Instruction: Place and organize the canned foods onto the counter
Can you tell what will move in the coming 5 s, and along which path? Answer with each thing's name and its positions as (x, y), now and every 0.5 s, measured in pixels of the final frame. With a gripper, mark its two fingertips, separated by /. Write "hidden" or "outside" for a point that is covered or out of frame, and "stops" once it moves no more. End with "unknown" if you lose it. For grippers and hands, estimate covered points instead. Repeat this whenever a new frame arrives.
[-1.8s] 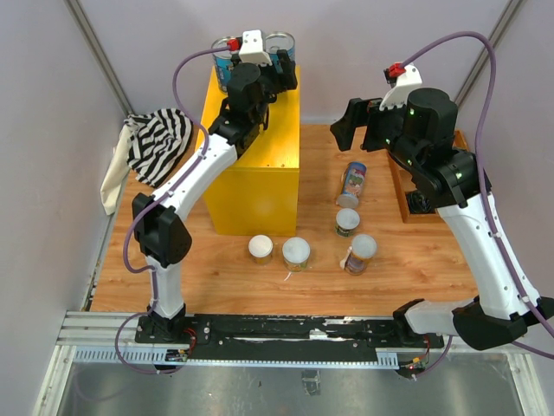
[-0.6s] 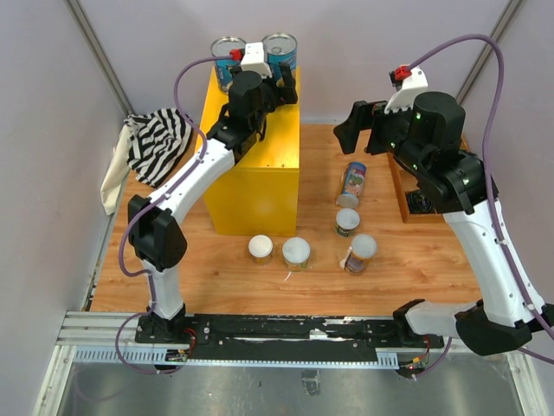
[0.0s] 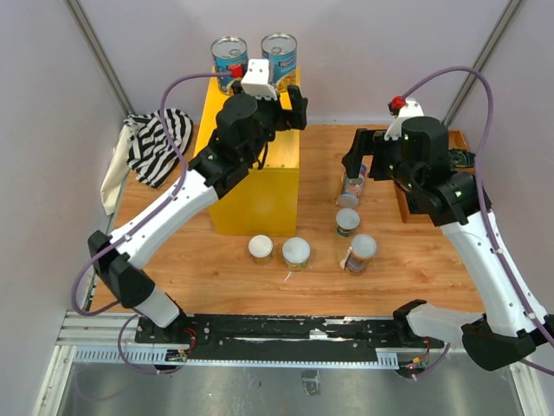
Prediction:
tall yellow can with white lid and spoon: (351, 185) (351, 185) (351, 185) (351, 185) (352, 186) (354, 189) (354, 193) (353, 197) (347, 198) (337, 202) (326, 207)
robot's left gripper: (269, 95)/(306, 98) (276, 142)/(312, 152) (275, 162)/(311, 175) (264, 170)/(300, 182) (265, 170)/(300, 183) (264, 170)/(299, 183) (265, 167)/(300, 180) (265, 169)/(299, 182) (267, 170)/(302, 184) (266, 173)/(301, 186) (263, 176)/(297, 192)
robot's right gripper: (345, 158)/(380, 157) (344, 181)/(376, 186) (334, 189)/(363, 195) (338, 194)/(366, 200) (340, 197)/(361, 202) (343, 199)/(363, 202) (345, 192)/(366, 193) (345, 184)/(366, 185) (339, 184)/(360, 184) (328, 188)/(348, 186) (316, 194)/(337, 190)

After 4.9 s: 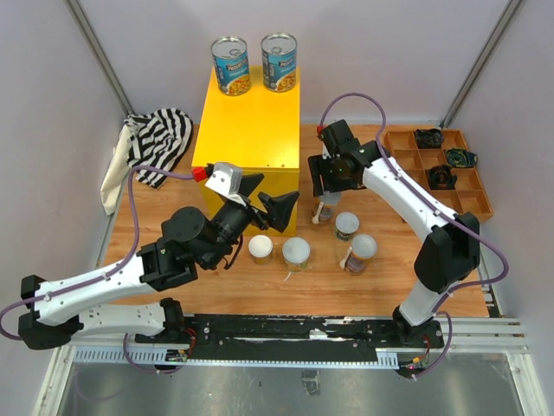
tall yellow can with white lid and spoon: (326, 206) (326, 209) (327, 216) (330, 222) (323, 228) (322, 228) (320, 227) (319, 228) (312, 224) (289, 182) (257, 134)
robot's left gripper: (264, 175)/(298, 190) (279, 191)/(306, 220) (298, 210)/(318, 245) (315, 221)/(334, 258) (311, 204)/(338, 235) (316, 204)/(343, 233) (321, 208)/(340, 230) (318, 213)/(336, 235) (310, 210)/(329, 232) (286, 164)/(313, 182) (247, 121)/(279, 130)
robot's right gripper: (317, 194)/(337, 190) (314, 200)/(335, 192) (316, 206)/(339, 196) (321, 207)/(345, 196) (316, 214)/(339, 202) (312, 212)/(335, 200) (311, 212)/(334, 200) (302, 208)/(335, 191) (320, 191)/(357, 177) (339, 184)/(378, 175) (340, 184)/(379, 177)

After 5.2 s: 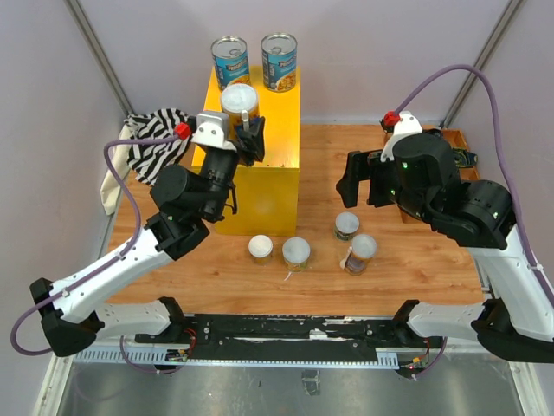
tall yellow can with white lid and spoon: (241, 120) (220, 95) (225, 87) stops
robot's left gripper: (232, 109)/(263, 115) (210, 87)/(238, 89) (215, 76)/(241, 78) (215, 73)/(241, 76) (214, 73)/(239, 76) (215, 76)/(240, 79) (212, 76)/(241, 79) (205, 69)/(240, 73) (193, 66)/(229, 68) (214, 93)/(250, 103) (243, 131)/(275, 149)
robot's right gripper: (339, 185)/(378, 178) (336, 186)/(374, 179) (337, 193)/(374, 185) (341, 192)/(378, 184) (343, 192)/(380, 185) (344, 192)/(381, 185) (343, 192)/(379, 185) (342, 193)/(379, 185) (342, 197)/(378, 190) (347, 224)/(383, 221) (358, 238)/(392, 251)

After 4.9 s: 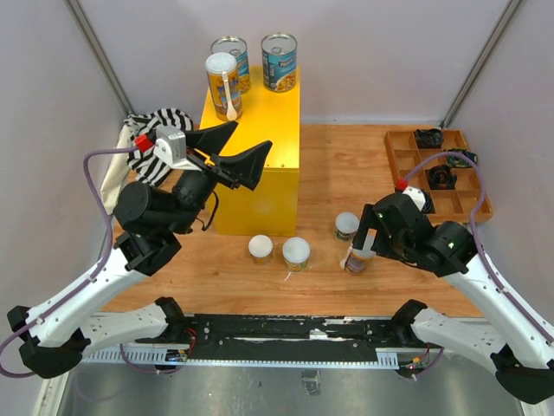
tall blue and yellow can with white lid and spoon: (360, 254) (360, 254) (360, 254) (360, 254) (356, 251) (342, 239) (331, 233) (326, 240) (321, 245) (311, 250) (310, 255)
robot's left gripper: (237, 122)/(270, 140) (250, 144)/(281, 164) (252, 150)/(281, 172) (255, 157)/(283, 178) (256, 159)/(284, 180) (265, 170)/(289, 198) (285, 187)/(301, 220) (302, 202)/(312, 239) (313, 220)/(314, 261) (322, 227)/(318, 267) (326, 237)/(320, 266)
robot's right gripper: (356, 239)/(391, 248) (354, 240)/(386, 259) (354, 238)/(384, 257) (352, 238)/(381, 256) (352, 241)/(374, 252) (336, 234)/(360, 236) (331, 219)/(351, 211) (329, 236)/(345, 222) (322, 237)/(336, 221) (309, 247)/(320, 227) (312, 252)/(322, 231)

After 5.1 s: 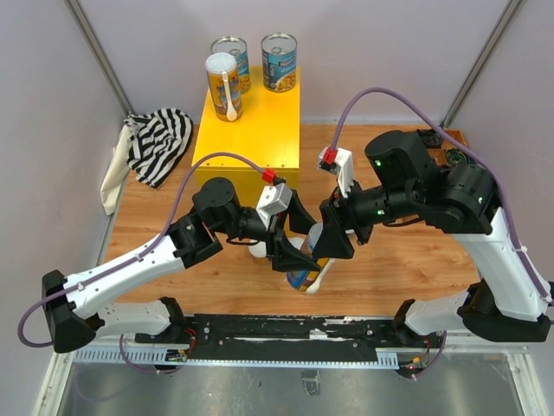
tall blue and yellow can with white lid and spoon: (311, 257) (311, 254) (308, 242) (307, 232) (294, 200) (289, 158) (264, 115) (260, 107) (264, 105) (265, 107) (270, 112)
robot's left gripper: (327, 240)/(321, 268) (327, 236)/(321, 265) (319, 220)/(318, 250) (313, 212)/(316, 242) (288, 175)/(304, 200) (279, 133)/(303, 157) (256, 91)/(278, 110) (254, 85)/(269, 103) (260, 83)/(274, 101) (261, 86)/(274, 105) (266, 91)/(279, 110)
robot's right gripper: (313, 253)/(324, 233) (314, 251)/(324, 230) (308, 247)/(322, 216) (317, 243)/(334, 211) (342, 219)/(372, 195) (345, 213)/(379, 193) (342, 207)/(377, 187) (336, 204)/(370, 182) (331, 199)/(364, 176) (304, 172)/(338, 149) (286, 134)/(318, 113)

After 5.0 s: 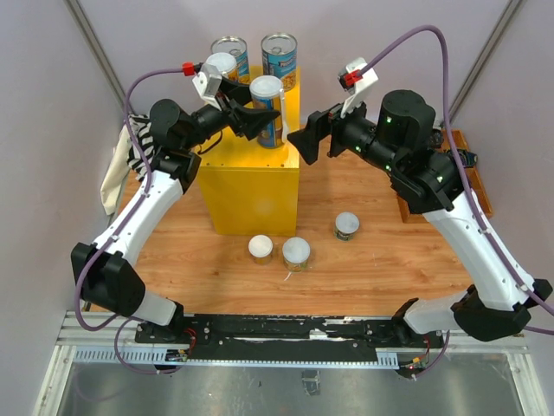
tall blue and yellow can with white lid and spoon: (269, 112) (274, 113) (274, 114) (272, 114) (270, 115) (269, 113) (269, 105) (270, 95) (273, 88) (277, 85) (277, 85)
robot's left gripper: (265, 91)/(278, 110) (272, 93)/(286, 113) (269, 93)/(285, 115) (268, 96)/(286, 120) (258, 103)/(279, 126) (248, 104)/(272, 128) (232, 112)/(259, 133) (236, 133)/(261, 154) (239, 142)/(262, 163) stops
robot's right gripper: (289, 135)/(320, 114) (280, 118)/(311, 96) (265, 108)/(294, 88) (263, 105)/(284, 89) (259, 106)/(277, 92) (259, 103)/(276, 89) (261, 97)/(281, 83) (260, 86)/(281, 73) (263, 77)/(285, 66) (268, 74)/(289, 64) (267, 73)/(289, 63)

